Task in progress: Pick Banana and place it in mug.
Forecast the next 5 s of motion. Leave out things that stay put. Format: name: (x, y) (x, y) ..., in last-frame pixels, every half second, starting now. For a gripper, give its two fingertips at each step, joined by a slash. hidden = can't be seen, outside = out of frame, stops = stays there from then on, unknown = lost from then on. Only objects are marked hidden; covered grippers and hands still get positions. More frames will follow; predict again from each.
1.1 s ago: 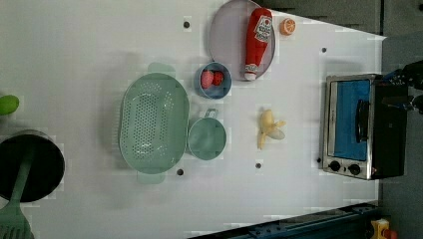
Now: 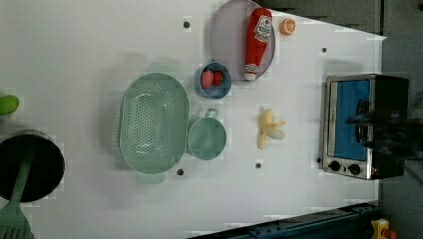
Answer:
peeled toy banana: (269, 128) (269, 128) (268, 128) (265, 129) (274, 127) (310, 126) (344, 128) (321, 139) (259, 146) (227, 136) (210, 133)
black robot gripper: (348, 121)/(364, 144) (296, 124)/(314, 135) (272, 130)/(286, 133) (259, 135)/(267, 135) (269, 133)/(275, 134) (304, 133)/(311, 135) (335, 137)/(343, 140) (312, 149)/(319, 151) (252, 155)/(259, 157) (220, 145)/(227, 146) (208, 138)/(217, 139)

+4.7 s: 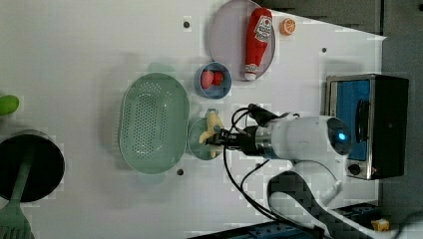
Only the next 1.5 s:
black robot gripper: (206, 141)/(213, 141) (212, 136)/(223, 138) (267, 136)/(285, 150) (298, 136)/(319, 157)

